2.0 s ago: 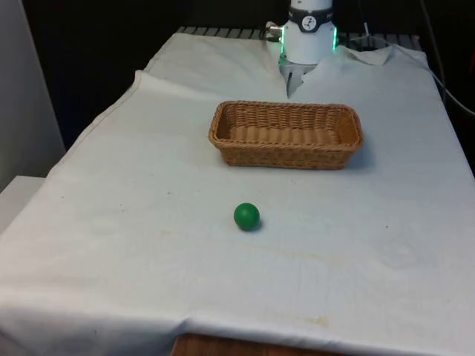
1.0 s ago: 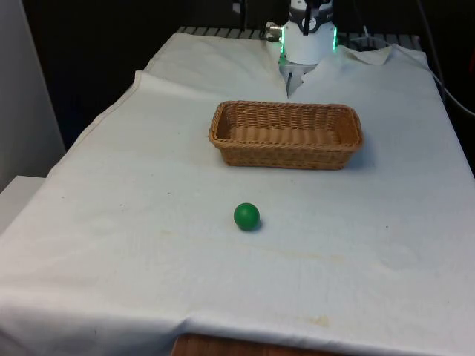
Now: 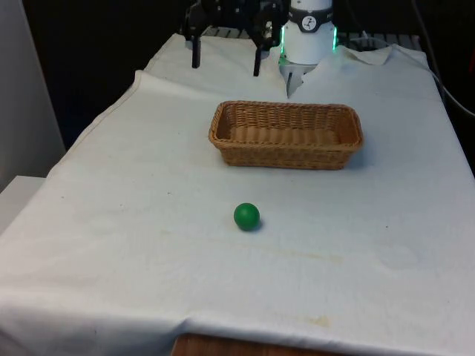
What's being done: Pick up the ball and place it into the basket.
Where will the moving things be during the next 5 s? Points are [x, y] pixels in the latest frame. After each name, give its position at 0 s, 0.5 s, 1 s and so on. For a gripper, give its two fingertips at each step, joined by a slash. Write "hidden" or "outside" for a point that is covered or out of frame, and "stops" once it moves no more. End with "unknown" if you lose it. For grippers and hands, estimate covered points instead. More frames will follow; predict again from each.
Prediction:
black two-finger gripper: [195, 66]/[256, 74] [174, 70]/[233, 80] [155, 83]/[211, 94] [138, 100]/[192, 112] [142, 115]/[196, 126] [161, 126]/[216, 136] [178, 143]/[233, 153] [195, 164]/[250, 175] [208, 187]/[262, 196] [210, 209]/[263, 217] [216, 221]/[256, 226]

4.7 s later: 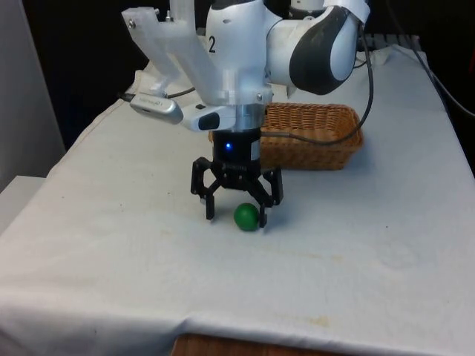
green ball: [246, 217] [241, 212] [237, 201] [235, 177] [239, 149] [247, 121] [255, 93] [263, 80] [270, 76] [277, 73] [282, 79]
black two-finger gripper: [210, 218]/[262, 225] [219, 222]/[252, 227] [224, 217]/[246, 220] [222, 196]/[244, 198] [226, 169]/[249, 170] [235, 141]/[258, 141] [244, 114]/[267, 113] [252, 101]/[274, 99] [260, 96]/[281, 94] [268, 92]/[288, 90] [273, 98]/[293, 96]

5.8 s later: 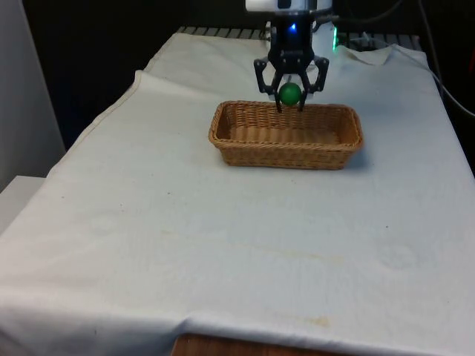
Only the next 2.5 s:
green ball: [290, 94] [292, 113] [293, 132] [294, 141] [294, 143] [294, 145]
black two-finger gripper: [281, 111]/[301, 110] [277, 120]/[308, 119] [273, 129]/[316, 129] [275, 126]/[323, 126] [279, 117]/[329, 115] [284, 107]/[335, 103]

